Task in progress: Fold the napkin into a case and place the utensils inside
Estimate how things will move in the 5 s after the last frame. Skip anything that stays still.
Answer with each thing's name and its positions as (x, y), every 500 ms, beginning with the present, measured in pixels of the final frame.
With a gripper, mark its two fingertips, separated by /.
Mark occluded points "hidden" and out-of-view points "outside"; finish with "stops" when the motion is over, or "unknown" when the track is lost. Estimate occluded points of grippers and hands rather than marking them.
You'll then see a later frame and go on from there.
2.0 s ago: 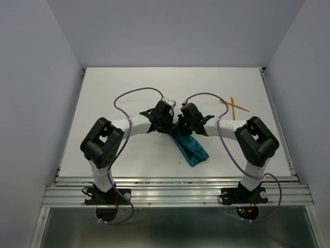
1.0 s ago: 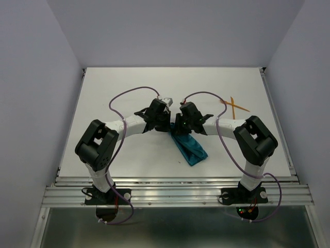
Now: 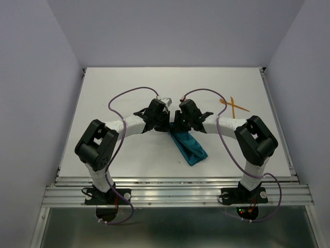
robot's right gripper: (171, 129)/(174, 129) (170, 127)/(173, 127) (170, 127)/(173, 127) (171, 128)/(171, 128) (169, 130)/(169, 130) (168, 130)/(169, 130) (170, 125)/(173, 125) (175, 132)/(176, 132) (170, 130)/(170, 130) (167, 130)/(167, 130) (168, 126)/(169, 126)

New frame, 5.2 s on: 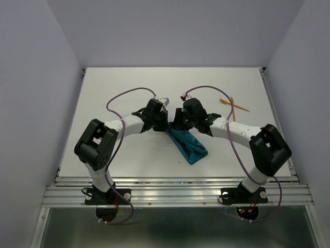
robot's right gripper: (171, 126)/(174, 126) (175, 136)/(180, 134) (175, 138)/(178, 137) (176, 127)/(178, 127) (172, 127)/(173, 127) (169, 125)/(173, 126) (170, 124)/(172, 124) (171, 124)/(171, 124) (169, 126)/(169, 126) (168, 126)/(168, 126) (171, 125)/(173, 125)

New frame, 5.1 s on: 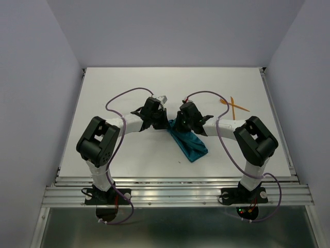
robot's right gripper: (173, 128)/(175, 128) (176, 128)/(179, 128) (175, 128)/(175, 128) (175, 128)/(175, 128) (173, 126)/(176, 126) (173, 126)/(173, 126) (175, 127)/(175, 127) (179, 127)/(179, 127) (178, 126)/(186, 126) (178, 126)/(184, 125) (177, 129)/(181, 128)

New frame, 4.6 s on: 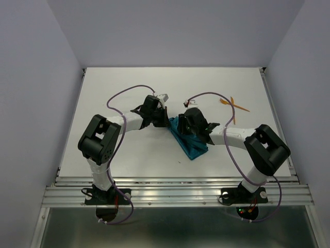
teal cloth napkin: (188, 138) (188, 138) (188, 138) (186, 141) (185, 142) (183, 142) (181, 141) stops
robot's right gripper: (178, 127)/(184, 126) (178, 129)/(180, 128) (179, 128)/(179, 128) (176, 131)/(176, 131) (175, 131)/(175, 131) (171, 133)/(173, 132) (170, 124)/(174, 123) (169, 126)/(172, 126) (169, 126)/(170, 126) (169, 126)/(169, 126) (166, 127)/(166, 127)

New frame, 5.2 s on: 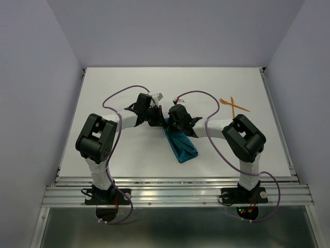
robot's right gripper: (166, 126)/(166, 126) (166, 124)/(166, 124) (164, 124)/(168, 124) (171, 129)/(176, 128) (172, 135)/(178, 133) (174, 136)/(177, 134) (173, 137)/(179, 135) (176, 136)/(176, 136) (173, 132)/(173, 132) (171, 133)/(171, 133) (170, 133)/(170, 133)

